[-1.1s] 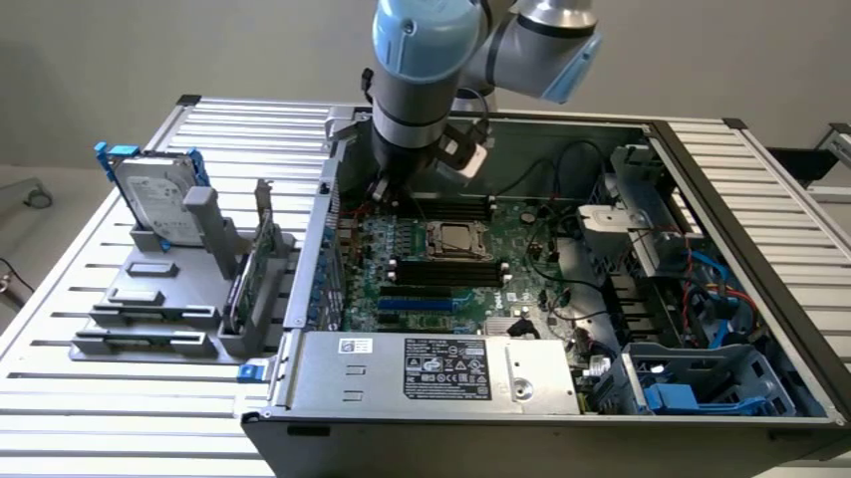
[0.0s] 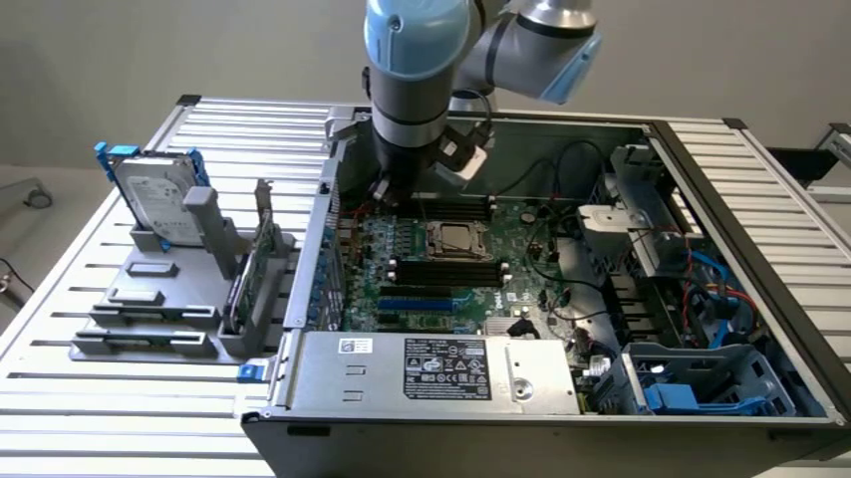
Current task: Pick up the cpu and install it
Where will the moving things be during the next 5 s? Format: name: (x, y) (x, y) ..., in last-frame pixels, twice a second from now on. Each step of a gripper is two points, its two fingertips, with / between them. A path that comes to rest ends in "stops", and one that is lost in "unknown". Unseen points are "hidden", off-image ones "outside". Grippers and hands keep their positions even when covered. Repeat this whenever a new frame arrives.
metal CPU socket lever: (422, 207) (423, 206) (430, 206) (440, 206) (444, 207) stops
gripper: (404, 194)/(404, 194) (409, 194)/(409, 193) (419, 193)/(419, 193) (428, 192)/(429, 192) (432, 195)/(432, 194) (434, 198)/(435, 197) stops

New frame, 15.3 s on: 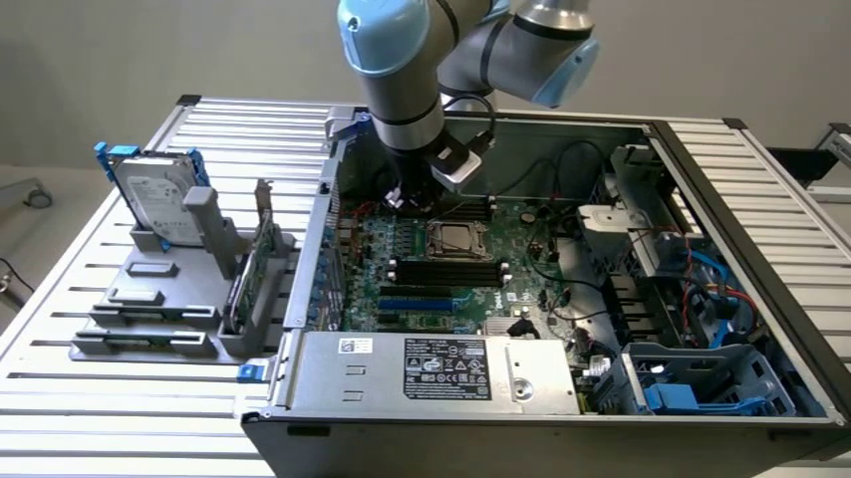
gripper: (433, 212)/(434, 211) (434, 213)/(434, 213) (435, 214)/(435, 214) (437, 215)/(437, 214) (439, 215)/(439, 214) (442, 215)/(442, 215) (444, 215)/(444, 215) (446, 215)/(446, 215) (449, 216)/(449, 215) stops

